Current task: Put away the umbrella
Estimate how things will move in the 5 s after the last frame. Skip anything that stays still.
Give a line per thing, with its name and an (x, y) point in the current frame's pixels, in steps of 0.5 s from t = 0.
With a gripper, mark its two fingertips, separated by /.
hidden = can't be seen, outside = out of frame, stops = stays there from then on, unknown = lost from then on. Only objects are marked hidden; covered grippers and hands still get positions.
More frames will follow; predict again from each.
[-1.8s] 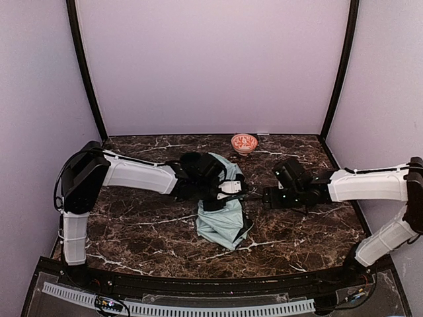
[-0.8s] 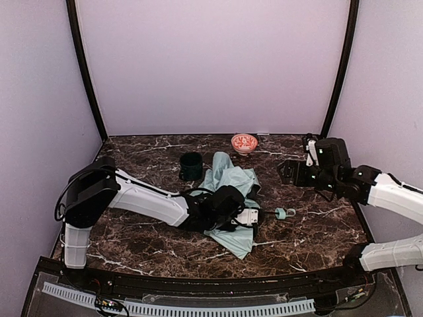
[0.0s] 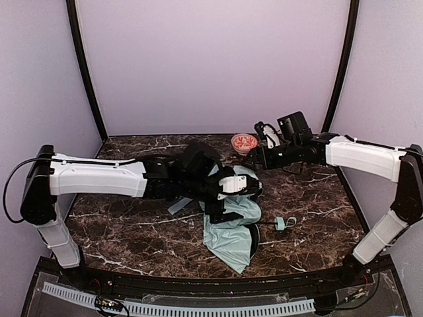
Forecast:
mint green folding umbrella: (233, 215) (233, 215) (233, 214) (233, 214) (233, 213) (233, 214) (234, 214) (238, 208) (240, 204) stops
robot's left gripper: (240, 184)/(241, 217) (215, 171)/(224, 188) (223, 198)/(226, 209) (218, 204)/(219, 223) (209, 173)/(215, 184) (206, 176)/(214, 188) (209, 182)/(215, 191) (222, 176)/(222, 177) (213, 170)/(218, 184) (226, 178)/(229, 194) (233, 182)/(235, 190)
robot's right gripper: (243, 163)/(259, 161) (243, 174)/(245, 174) (254, 205)/(254, 205) (255, 219)/(260, 218) (241, 143)/(253, 138) (219, 165)/(230, 161) (218, 165)/(218, 165) (238, 151)/(238, 151) (238, 144)/(238, 144) (235, 138)/(235, 138) (237, 135)/(238, 135)

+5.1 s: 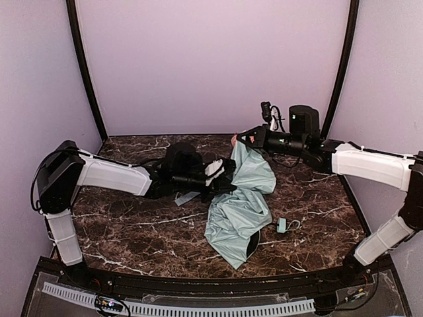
mint green folding umbrella: (241, 203) (235, 208) (232, 207) (231, 205) (230, 203) (229, 200) (227, 202) (226, 205) (225, 207) (234, 199) (235, 200)
robot's left gripper: (235, 187)/(235, 187) (223, 191)/(223, 192) (218, 198)/(218, 199) (216, 195)/(216, 196) (209, 173)/(211, 187) (211, 171)/(215, 192) (219, 179)/(220, 181) (218, 178)/(218, 179) (222, 185)/(223, 185) (238, 172)/(238, 172) (227, 170)/(232, 186)
robot's right gripper: (239, 136)/(239, 137) (262, 168)/(262, 168) (265, 169)/(275, 168) (244, 193)/(247, 191) (242, 179)/(242, 179) (238, 173)/(238, 173) (239, 169)/(244, 164) (247, 204)/(250, 202) (243, 195)/(243, 195) (232, 186)/(232, 186) (237, 197)/(237, 197)

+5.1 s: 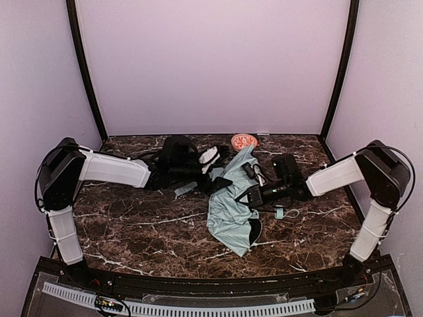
mint green folding umbrella: (234, 201) (234, 202) (234, 204) (236, 208) (236, 210) (236, 213) stops
robot's left gripper: (225, 165)/(231, 184) (233, 193)/(229, 217) (233, 212)/(228, 236) (226, 195)/(223, 219) (240, 202)/(237, 227) (245, 205)/(245, 209) (230, 179)/(230, 179) (223, 176)/(223, 176) (220, 193)/(220, 193) (220, 193)/(220, 193) (220, 187)/(221, 189)
robot's right gripper: (236, 201)/(236, 201) (235, 201)/(236, 201) (232, 205)/(235, 204) (237, 181)/(248, 175) (228, 185)/(236, 181) (227, 199)/(234, 197) (230, 203)/(237, 200) (232, 201)/(238, 200) (248, 162)/(261, 156) (243, 222)/(243, 192) (235, 226)/(234, 207)

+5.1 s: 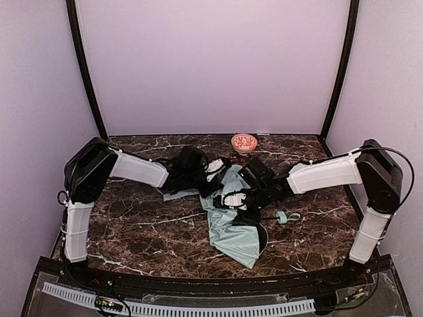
mint green folding umbrella: (235, 215) (232, 212) (230, 212) (228, 213) (228, 213) (229, 211) (229, 208) (229, 205) stops
robot's left gripper: (219, 182)/(222, 187) (203, 148)/(213, 163) (220, 199)/(217, 223) (218, 220)/(212, 238) (220, 219)/(220, 220) (229, 201)/(229, 202) (228, 188)/(228, 188) (226, 192)/(226, 193) (230, 183)/(230, 183) (227, 178)/(231, 188) (207, 169)/(212, 189)
robot's right gripper: (234, 225)/(234, 210) (234, 222)/(235, 213) (229, 223)/(231, 217) (225, 224)/(227, 219) (228, 221)/(231, 212) (232, 207)/(237, 201) (229, 213)/(233, 209) (256, 188)/(268, 183) (237, 206)/(248, 197) (239, 199)/(239, 199) (239, 196)/(239, 196)

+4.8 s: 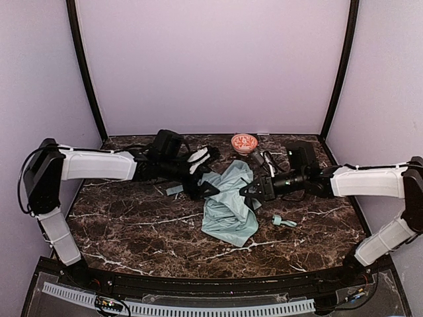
robot's left gripper: (212, 171)/(219, 193) (208, 181)/(211, 204) (219, 197)/(220, 198) (220, 195)/(220, 196) (221, 193)/(221, 194) (221, 195)/(221, 196) (224, 210)/(224, 211) (228, 206)/(227, 207) (223, 214)/(222, 215) (216, 191)/(217, 209) (224, 214)/(224, 232)
robot's right gripper: (240, 193)/(241, 193) (238, 190)/(238, 190) (250, 186)/(251, 186) (262, 194)/(268, 190) (241, 211)/(247, 204) (240, 209)/(246, 206) (237, 205)/(237, 205) (249, 192)/(250, 191) (239, 197)/(240, 197) (238, 201)/(238, 201) (236, 200)/(236, 200)

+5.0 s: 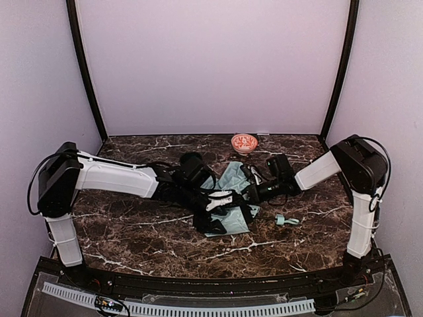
mint green folding umbrella: (231, 201) (226, 200) (221, 201) (221, 203) (221, 203) (221, 203) (221, 202) (221, 201) (221, 201) (225, 199) (226, 197)
robot's left gripper: (225, 214)/(225, 232) (228, 217)/(228, 217) (228, 200)/(228, 201) (221, 207)/(221, 207) (221, 210)/(221, 210) (222, 209)/(222, 210) (221, 209)/(221, 209) (219, 200)/(221, 209) (221, 179)/(222, 202) (222, 199)/(220, 224) (220, 210)/(219, 218)
robot's right gripper: (236, 200)/(236, 200) (232, 200)/(232, 200) (225, 205)/(225, 205) (226, 212)/(226, 211) (249, 178)/(253, 176) (228, 206)/(236, 201) (226, 205)/(227, 204) (232, 204)/(233, 204) (232, 205)/(232, 205) (231, 205)/(232, 205) (233, 203)/(235, 203)

